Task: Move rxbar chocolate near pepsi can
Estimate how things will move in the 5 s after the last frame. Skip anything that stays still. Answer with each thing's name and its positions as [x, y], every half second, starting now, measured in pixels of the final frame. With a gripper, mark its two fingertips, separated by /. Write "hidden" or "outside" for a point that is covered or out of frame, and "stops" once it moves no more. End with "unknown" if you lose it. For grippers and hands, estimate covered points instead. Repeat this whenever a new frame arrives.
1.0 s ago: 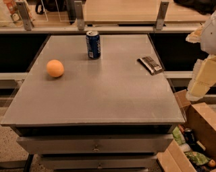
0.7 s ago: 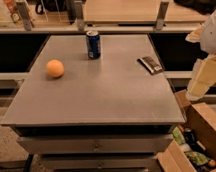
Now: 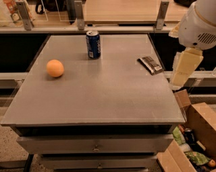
dark chocolate rxbar: [150, 66] [150, 66] [150, 66] [150, 66] [150, 66] [150, 66] [150, 66] [149, 67] [147, 71] [145, 69] [138, 67]
robot gripper: [175, 88]/[170, 35] [165, 81]/[162, 36] [160, 76]/[158, 37] [158, 74]/[157, 40] [154, 75]/[155, 45] [152, 79]/[154, 52] [151, 82]/[154, 56] [150, 80]/[152, 59] [150, 76]/[151, 67] [148, 74]/[150, 66] [142, 71]/[143, 63]

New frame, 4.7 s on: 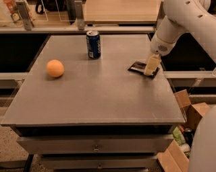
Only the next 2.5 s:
dark chocolate rxbar: [144, 70] [136, 65] [127, 61] [120, 58] [116, 59] [111, 60]
robot gripper: [147, 74]/[149, 66] [139, 70]/[141, 62] [131, 65]/[132, 57] [123, 62]/[125, 54] [118, 62]/[120, 54] [114, 61]/[116, 55]

